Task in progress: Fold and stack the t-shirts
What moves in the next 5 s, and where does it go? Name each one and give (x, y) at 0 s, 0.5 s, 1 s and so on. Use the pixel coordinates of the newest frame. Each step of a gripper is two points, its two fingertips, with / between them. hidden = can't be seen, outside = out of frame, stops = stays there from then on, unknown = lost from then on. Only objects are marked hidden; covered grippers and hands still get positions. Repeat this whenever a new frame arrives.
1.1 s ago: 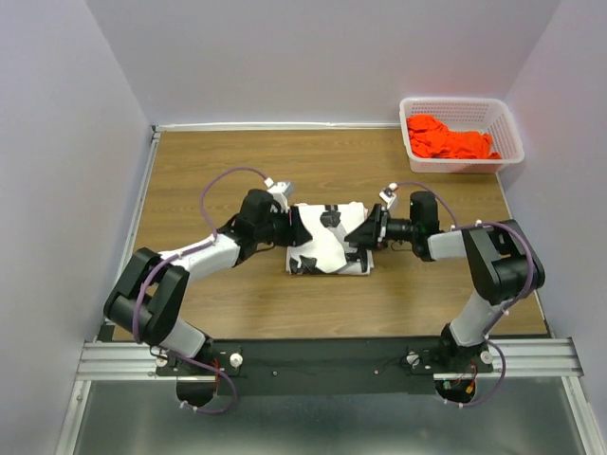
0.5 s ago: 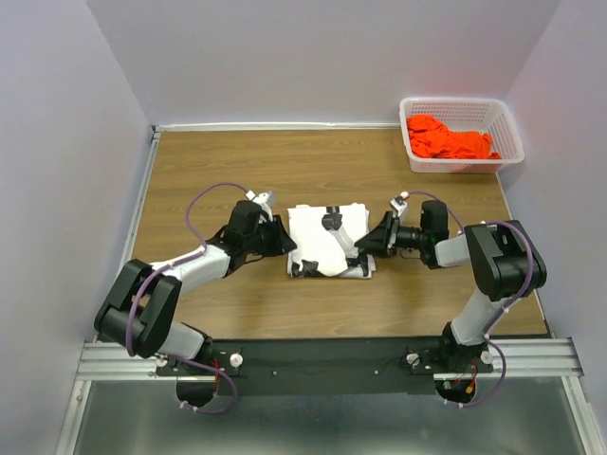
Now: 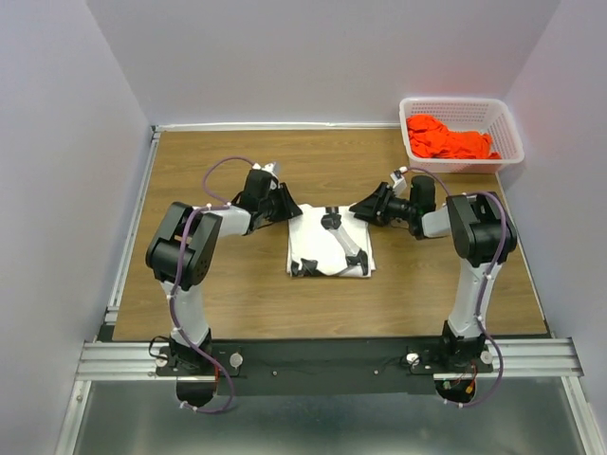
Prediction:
folded white t-shirt with black print: (330, 241) (335, 237) (335, 237) (334, 236) (373, 226) (429, 216) (464, 212) (483, 210) stops
robot's left gripper: (294, 212)/(300, 211) (276, 194)/(293, 193) (224, 173)/(257, 171) (209, 189)/(243, 185) (201, 190)/(236, 184) (198, 194)/(233, 188) (207, 200)/(242, 195) (210, 201)/(244, 197) (214, 198)/(248, 195) (203, 182)/(239, 174) (198, 182)/(234, 172)
robot's right gripper: (351, 208)/(355, 214) (376, 189)/(385, 196) (372, 237)/(389, 245) (359, 239)/(368, 241) (400, 227)/(400, 227) (470, 215)/(470, 215) (508, 211)/(508, 211) (513, 201)/(529, 198) (524, 191)/(553, 204) (556, 184)/(591, 216) (533, 196)/(570, 222)

